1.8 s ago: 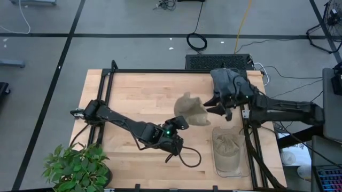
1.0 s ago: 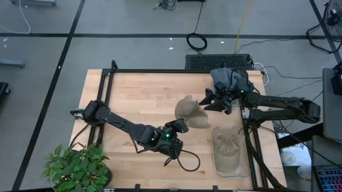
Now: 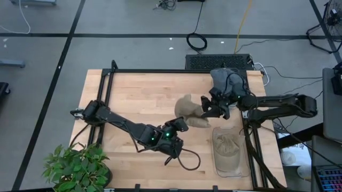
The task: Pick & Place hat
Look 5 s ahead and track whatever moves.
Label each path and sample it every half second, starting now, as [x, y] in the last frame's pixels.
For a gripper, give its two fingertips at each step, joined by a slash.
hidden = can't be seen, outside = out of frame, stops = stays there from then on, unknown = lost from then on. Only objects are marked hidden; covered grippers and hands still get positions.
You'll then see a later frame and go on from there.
tan baseball cap: [191, 112] [191, 113] [191, 110] [197, 109] [198, 104] [207, 103] [224, 105] [239, 109] [241, 119] [235, 130] [231, 146]
robot's left gripper: [182, 117]/[182, 117] [183, 117]/[183, 117] [182, 115]/[181, 116] [183, 115]/[183, 115] [195, 125]/[195, 127] [190, 126]/[190, 129] [172, 127]/[171, 131] [159, 105]/[159, 109] [149, 107]/[148, 111] [142, 107]/[141, 111] [139, 108]/[138, 111]
robot's right gripper: [202, 115]/[197, 111] [201, 124]/[196, 119] [193, 118]/[192, 113] [198, 117]/[198, 117] [203, 105]/[203, 105] [208, 105]/[208, 105] [226, 102]/[226, 102] [248, 105]/[248, 105] [246, 116]/[246, 116] [243, 129]/[243, 129] [243, 143]/[243, 143]

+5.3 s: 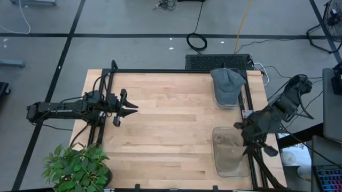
robot's right gripper: [243, 154]/[243, 154] [240, 162]/[240, 162] [234, 162]/[233, 160] [233, 149]/[230, 144] [233, 150]/[230, 147] [229, 147]/[229, 147] [227, 145]/[227, 145] [220, 116]/[220, 116] [214, 124]/[214, 124] [215, 128]/[215, 128] [215, 109]/[215, 109]

